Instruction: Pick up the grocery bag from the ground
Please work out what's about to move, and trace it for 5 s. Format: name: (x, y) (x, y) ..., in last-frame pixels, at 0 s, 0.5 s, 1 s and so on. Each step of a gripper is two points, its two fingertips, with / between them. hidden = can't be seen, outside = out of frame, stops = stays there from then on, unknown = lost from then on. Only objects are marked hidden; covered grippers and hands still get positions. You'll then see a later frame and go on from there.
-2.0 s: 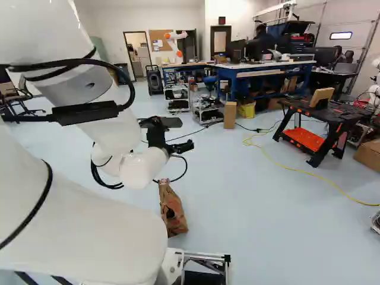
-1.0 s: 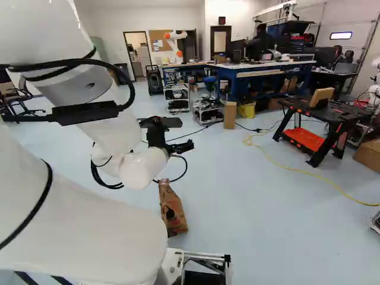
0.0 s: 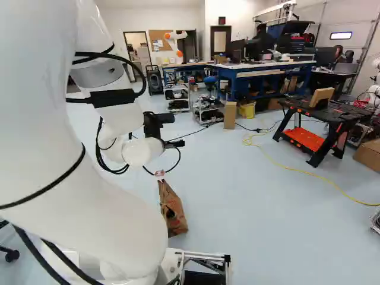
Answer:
black two-finger gripper: (151, 141)/(183, 143) (149, 146)/(180, 147) (147, 152)/(178, 151) (148, 163)/(176, 160) (151, 173)/(175, 170) (153, 179)/(176, 175) (155, 184)/(176, 180) (157, 190)/(177, 186) (158, 197)/(177, 193) (159, 200)/(178, 196) (164, 201)/(173, 199)

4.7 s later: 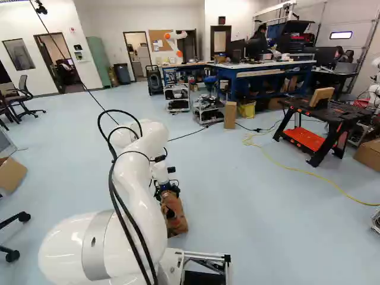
brown paper grocery bag: (173, 213) (173, 213) (173, 213) (171, 209) (168, 205) (166, 197) (163, 187) (159, 177) (156, 166) (152, 159) (152, 158)
black two-finger gripper: (160, 201)/(178, 197) (167, 201)/(170, 200) (167, 201)/(170, 200) (166, 198)/(169, 198) (164, 193)/(167, 193) (162, 186)/(165, 185) (160, 177)/(163, 177) (157, 167)/(160, 167) (153, 156)/(156, 155) (149, 149)/(152, 148) (149, 147)/(152, 147)

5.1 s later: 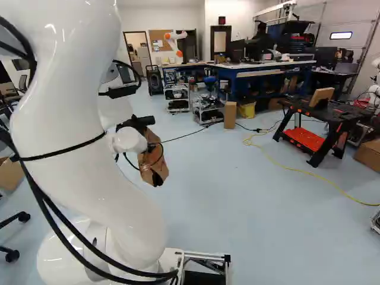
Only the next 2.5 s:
brown paper grocery bag: (152, 158) (159, 156) (167, 153) (175, 152) (179, 150) (180, 150)
black two-finger gripper: (150, 147)/(153, 147) (156, 145)/(159, 145) (164, 143)/(167, 143) (172, 142)/(175, 143) (175, 143)/(178, 144) (176, 143)/(179, 144)

